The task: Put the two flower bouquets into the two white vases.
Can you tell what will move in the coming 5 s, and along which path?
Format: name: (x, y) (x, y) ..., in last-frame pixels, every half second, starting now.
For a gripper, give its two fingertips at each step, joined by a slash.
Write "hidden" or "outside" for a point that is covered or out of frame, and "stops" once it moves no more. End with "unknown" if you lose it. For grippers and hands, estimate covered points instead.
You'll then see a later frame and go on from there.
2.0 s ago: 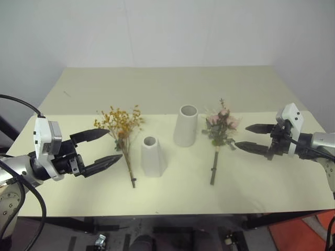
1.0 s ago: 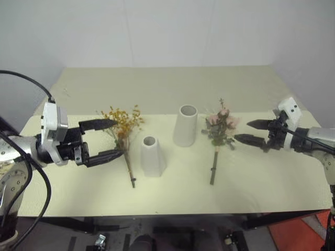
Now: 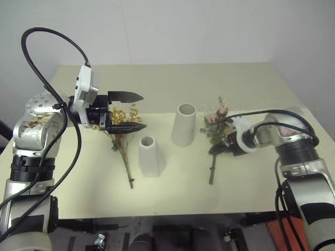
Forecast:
pink rose bouquet: (218, 133) (217, 128) (231, 99) (258, 33) (238, 21) (221, 35) (203, 50) (186, 64) (177, 69) (175, 70) (178, 69)
left gripper: (144, 98)/(147, 126) (143, 100)/(146, 127) (141, 100)/(145, 127) (140, 100)/(143, 127) (139, 101)/(142, 129) (138, 102)/(142, 130) (137, 103)/(141, 131) (136, 104)/(141, 131) (135, 103)/(140, 131) (109, 131)/(122, 151) (115, 138)/(125, 152)
right gripper: (215, 149)/(208, 152) (214, 145)/(212, 147) (226, 118)/(223, 120) (235, 59)/(233, 60) (221, 36)/(218, 37) (209, 55)/(203, 59) (197, 74)/(187, 80) (189, 91)/(173, 101) (199, 98)/(184, 112) (214, 109)/(207, 131) (214, 108)/(207, 130)

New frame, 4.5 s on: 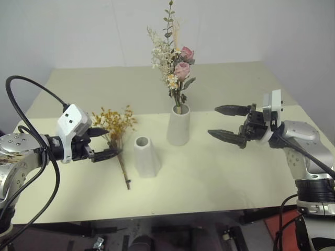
pink rose bouquet: (175, 70) (178, 69) (180, 69) stops
yellow flower bouquet: (116, 137) (118, 136) (120, 136) (121, 135) (116, 111) (109, 39) (125, 24) (145, 44) (152, 55) (151, 66) (151, 78)
left gripper: (109, 131)/(122, 151) (115, 138)/(125, 152) (121, 145)/(128, 154) (125, 153)/(128, 155) (111, 133)/(115, 135) (118, 71)/(121, 73) (137, 51)/(140, 54) (153, 82)/(156, 84) (157, 95)/(160, 98) (157, 106)/(159, 109) (155, 118)/(158, 120)
right gripper: (214, 109)/(207, 131) (214, 108)/(207, 130) (214, 106)/(208, 128) (214, 105)/(208, 127) (213, 105)/(207, 127) (211, 107)/(206, 130) (211, 113)/(207, 138) (210, 115)/(208, 139) stops

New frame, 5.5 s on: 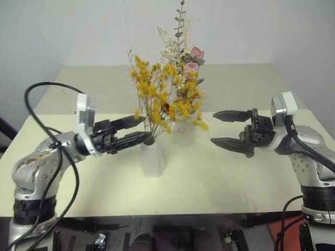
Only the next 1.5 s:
yellow flower bouquet: (161, 107) (147, 115) (146, 111) (145, 111)
left gripper: (146, 118)/(152, 134) (118, 128)/(126, 151) (105, 139)/(115, 164) (105, 139)/(115, 164)
right gripper: (213, 116)/(210, 139) (217, 116)/(214, 139) (224, 122)/(221, 142) (228, 122)/(225, 142)

